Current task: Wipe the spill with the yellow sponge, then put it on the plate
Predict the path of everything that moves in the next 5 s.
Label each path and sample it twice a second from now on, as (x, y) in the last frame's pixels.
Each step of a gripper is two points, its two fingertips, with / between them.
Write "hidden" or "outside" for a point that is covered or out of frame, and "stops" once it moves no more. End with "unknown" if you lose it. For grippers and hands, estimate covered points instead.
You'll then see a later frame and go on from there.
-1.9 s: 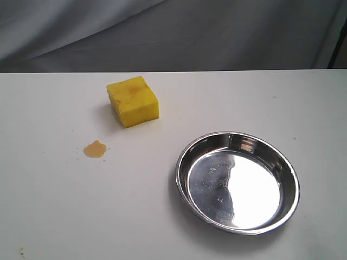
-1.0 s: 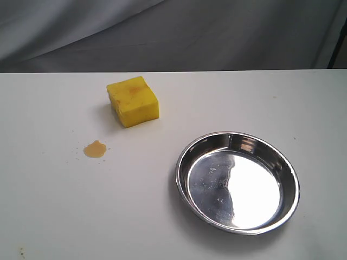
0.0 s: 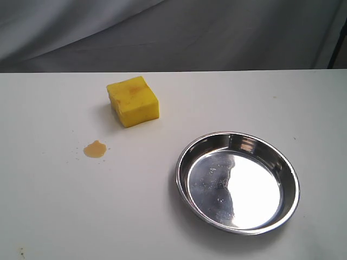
robot's left gripper: outside outside outside (54, 51)/(54, 51) (120, 114)/(121, 114) (114, 115)/(114, 115) (103, 110)/(103, 110) (89, 106)/(89, 106) (100, 127)/(100, 127) (112, 104)/(113, 104) (112, 80)/(145, 96)

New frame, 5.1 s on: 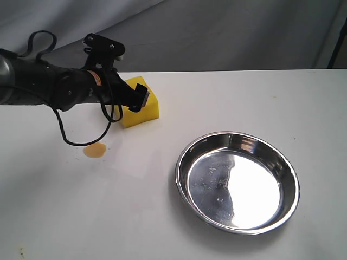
yellow sponge: (133, 101) (133, 101) (133, 101) (134, 102) (135, 102) (134, 100) (125, 110) (113, 128) (97, 145) (90, 153) (105, 143)
robot's left gripper: (113, 83)/(149, 97) (119, 89)/(155, 100) (122, 97)/(157, 108) (121, 99)/(154, 116) (132, 111)/(140, 117) (134, 112)/(136, 114) (122, 111)/(125, 113) (112, 138)/(114, 140) (90, 157)/(92, 159) (85, 165)/(87, 167) (104, 156)/(106, 158)

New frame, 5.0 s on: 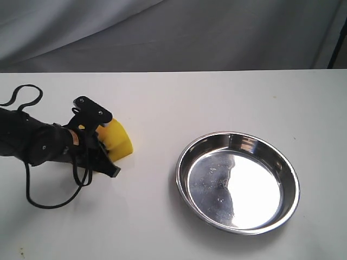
yellow sponge: (105, 143) (120, 119) (97, 115) (81, 149) (121, 114) (138, 114) (97, 131) (55, 148) (41, 167) (48, 179) (76, 148)
robot's left gripper: (104, 156)/(106, 158) (121, 129)/(123, 130) (87, 118)/(89, 120) (77, 169)/(79, 171) (122, 121)/(124, 122) (150, 126)/(152, 127) (104, 132)/(106, 134) (61, 150)/(63, 151) (23, 185)/(25, 187) (57, 192)/(59, 194) (87, 159)/(88, 160)

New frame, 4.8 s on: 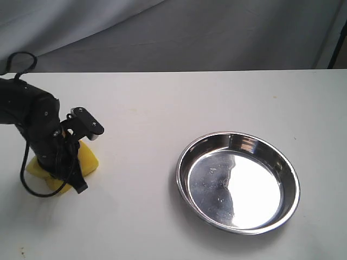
yellow sponge: (62, 164) (97, 124) (117, 113) (134, 109) (116, 117) (87, 127) (35, 160) (6, 193) (33, 196) (96, 134) (73, 147)
robot's left gripper: (71, 180)/(73, 182) (105, 133)/(107, 135) (142, 117)/(143, 118) (144, 123)/(145, 125) (112, 134)/(113, 136) (92, 140)/(93, 141) (30, 175)/(31, 176) outside (36, 222)/(37, 224) (108, 138)/(110, 139) (93, 141)/(95, 142)

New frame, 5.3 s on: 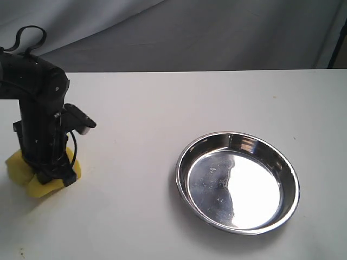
yellow sponge: (43, 170) (23, 196) (58, 166) (93, 136) (119, 117) (134, 112) (150, 106) (176, 122) (203, 141) (231, 159) (234, 165)
robot's left gripper: (49, 176)/(51, 178) (18, 210)/(19, 211) (5, 247)/(6, 249) (92, 159)/(93, 161) (127, 120)/(128, 121) (126, 104)/(127, 105) (145, 114)/(147, 116) (217, 136)/(218, 138) (239, 142)/(241, 144) (231, 173)/(232, 175) (231, 174)/(232, 176)

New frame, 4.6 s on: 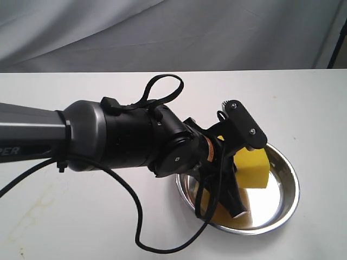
yellow sponge: (234, 162) (234, 165) (236, 168) (238, 170) stops
robot's left gripper: (231, 173)/(232, 176) (231, 174)/(233, 176) (230, 187)/(231, 189) (233, 173)/(243, 188) (222, 163)/(252, 204) (230, 133)/(267, 174) (224, 72)/(240, 80) (172, 39)/(172, 39) outside outside outside

